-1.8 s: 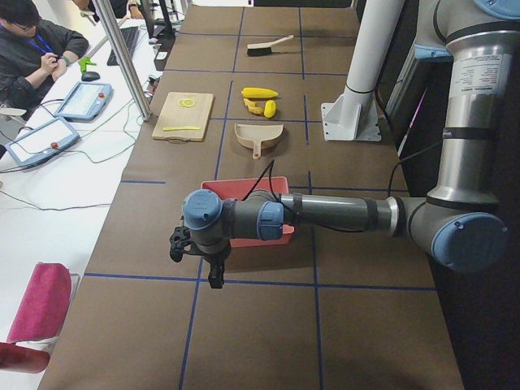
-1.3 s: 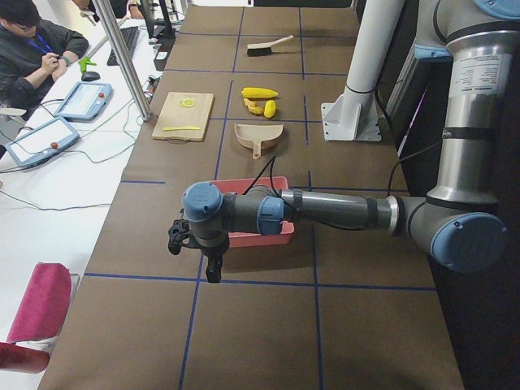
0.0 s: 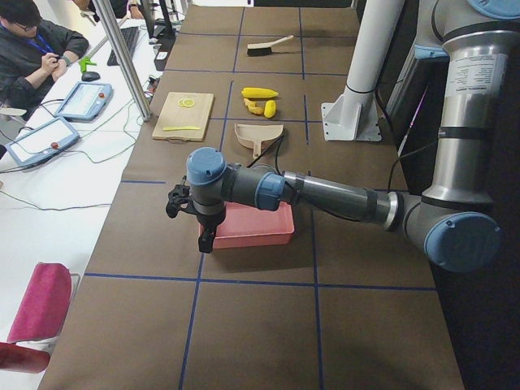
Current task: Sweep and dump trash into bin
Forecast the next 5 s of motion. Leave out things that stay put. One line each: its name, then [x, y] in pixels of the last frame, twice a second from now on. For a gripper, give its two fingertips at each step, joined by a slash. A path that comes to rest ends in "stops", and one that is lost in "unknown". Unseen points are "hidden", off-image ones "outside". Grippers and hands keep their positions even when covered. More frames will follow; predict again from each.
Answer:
robot's left gripper: [210, 250]/[218, 223] [220, 200]/[234, 181] [216, 163]/[234, 148] [219, 139]/[239, 128] [233, 129]/[253, 120] [239, 121]/[260, 116] [243, 121]/[264, 117] stops
robot's right gripper: [249, 3]/outside [249, 4]/outside [248, 5]/outside [248, 8]/[247, 2] [249, 20]/[250, 14] [258, 27]/[259, 20] [272, 36]/[272, 29] [277, 45]/[277, 37] [279, 47]/[279, 41] stops

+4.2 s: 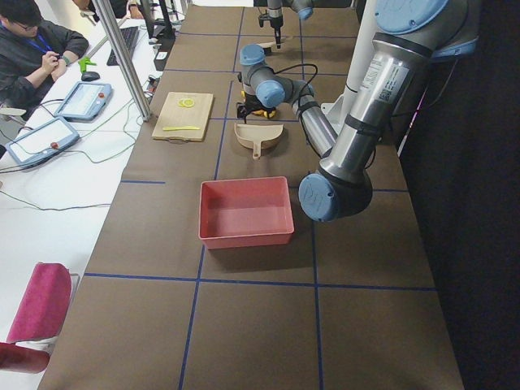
hand brush with black bristles: [266, 47] [265, 45] [263, 45] [259, 47] [254, 49] [254, 51] [254, 53] [255, 55] stops
robot's left gripper: [246, 122]/[267, 118] [246, 122]/[267, 118] [249, 123]/[270, 119] [254, 131]/[275, 127] [250, 142]/[270, 139] [247, 147]/[267, 144] [248, 149]/[267, 147] [248, 152]/[268, 149] [250, 154]/[268, 151] [250, 156]/[262, 154] [250, 150]/[257, 150]
robot's right gripper: [279, 47]/[279, 42] [279, 46]/[279, 44] [277, 44]/[277, 42] [272, 45]/[272, 42] [269, 49]/[269, 47] [270, 54]/[270, 52] [270, 55]/[270, 53] stops

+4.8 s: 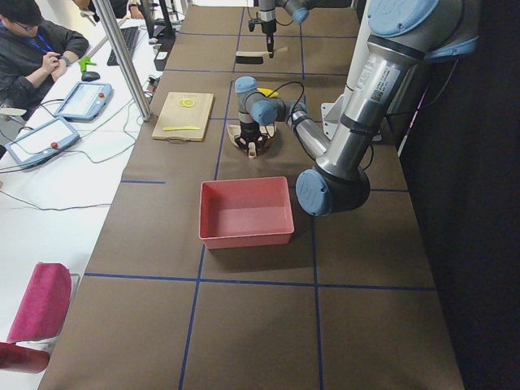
beige dustpan: [251, 136] [255, 134] [260, 131] [264, 128] [265, 128] [267, 127] [265, 125] [263, 123] stops
hand brush with black bristles: [256, 56] [258, 59] [260, 62] [262, 67] [262, 75] [263, 84] [264, 92] [265, 99] stops
yellow toy corn cob: [260, 93] [260, 93] [260, 93] [260, 93] [260, 95] [259, 97] [260, 102] [262, 108] stops
toy ginger root: hidden hidden hidden [252, 107] [252, 107] [251, 108] [252, 112] [255, 117] stops
robot's left gripper: [250, 155]/[257, 155] [250, 144]/[258, 144] [254, 141]/[261, 140] [262, 141]/[269, 141] [264, 140]/[271, 139] [264, 140]/[271, 140] [263, 142]/[270, 141] [260, 139]/[267, 138] stops
robot's right gripper: [272, 57]/[272, 55] [274, 60]/[274, 58] [276, 62]/[277, 60] [279, 67]/[279, 64] [282, 75]/[282, 73] [282, 85]/[282, 82] [284, 87]/[283, 85] [288, 91]/[287, 88] [291, 94]/[290, 91] [289, 100]/[289, 97] [287, 100]/[287, 97]

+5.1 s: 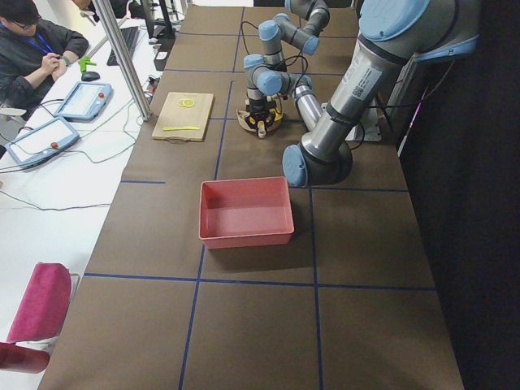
beige dustpan: [259, 120] [261, 119] [262, 118] [253, 114] [243, 110] [234, 107] [235, 134] [236, 163] [238, 191] [240, 216] [243, 216]
hand brush with black bristles: [263, 102] [257, 91] [250, 80] [248, 62] [245, 44] [243, 26] [246, 23] [250, 21] [254, 21] [258, 29] [260, 31]
yellow toy corn cob: [262, 111] [262, 112] [262, 112] [252, 108] [241, 105] [231, 101] [231, 126] [232, 153] [234, 180] [236, 206] [236, 207]
toy ginger root: [255, 119] [256, 119] [256, 119] [249, 115] [243, 112] [237, 109] [240, 136] [244, 165] [248, 193] [252, 216] [250, 212]
yellow toy potato: [271, 118] hidden hidden hidden hidden hidden hidden hidden [257, 175] [259, 197] [262, 199]
robot's left gripper: [259, 136]/[266, 135] [263, 138]/[270, 137] [266, 134]/[273, 132] [262, 127]/[268, 124] [254, 121]/[261, 119] [250, 128]/[258, 124] [252, 149]/[259, 144] [259, 186]/[267, 180] [266, 216]/[274, 210] [269, 239]/[278, 234] [270, 244]/[279, 239]
robot's right gripper: [287, 99]/[286, 96] [278, 90]/[278, 87] [272, 80]/[272, 78] [269, 55]/[269, 53] [266, 41]/[267, 39] [261, 29]/[261, 27] [259, 20]/[259, 17] [261, 16]/[261, 13] [270, 19]/[270, 17] [274, 29]/[274, 27] [276, 33]/[276, 31]

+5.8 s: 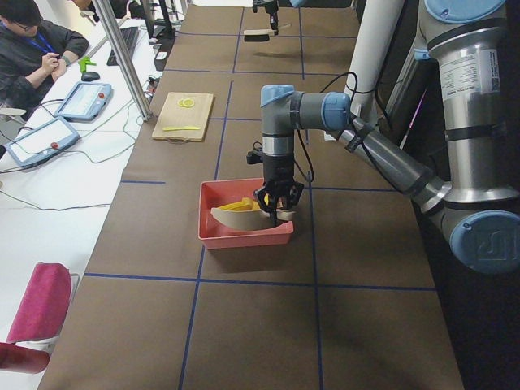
beige dustpan: [249, 217] [252, 208] [255, 200] [253, 192] [249, 168] [245, 143] [243, 121] [246, 124] [250, 126] [254, 128] [255, 129]
hand brush with black bristles: [262, 34] [263, 37] [265, 41] [266, 46] stops
toy ginger root: [248, 205] [232, 200] [216, 195] stops
robot's left gripper: [274, 226]/[284, 223] [280, 215]/[290, 212] [278, 204]/[289, 202] [274, 197]/[285, 195] [269, 183]/[280, 181] [265, 158]/[275, 156] [259, 136]/[268, 134] [251, 134]/[259, 133] [251, 139]/[259, 138] [251, 146]/[258, 146] [256, 147]/[263, 146]
robot's right gripper: [277, 34]/[277, 32] [278, 35]/[278, 33] [280, 41]/[280, 38] [281, 45]/[281, 43] [281, 46]/[281, 43] [281, 47]/[281, 41] [277, 42]/[277, 36] [267, 31]/[269, 25] [262, 30]/[264, 23] stops

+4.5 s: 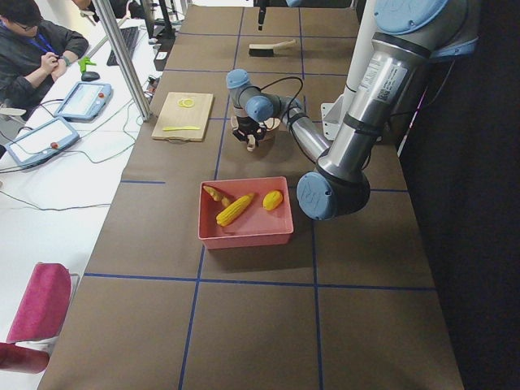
robot's left gripper: [251, 146]/[258, 146] [256, 147]/[263, 146] [254, 148]/[261, 148] [252, 147]/[259, 147] [250, 146]/[264, 145] [247, 143]/[267, 141] [231, 142]/[251, 139] [198, 178]/[221, 170] [195, 228]/[214, 210] [204, 272]/[219, 246] [204, 288]/[216, 261]
robot's right gripper: [260, 29]/[262, 23] [259, 29]/[261, 23] [259, 29]/[260, 23] [258, 29]/[260, 23] [258, 29]/[260, 23] [258, 29]/[259, 23] [256, 26]/[258, 20] [251, 17]/[252, 10] [253, 2]/outside [262, 2]/outside [262, 2]/outside

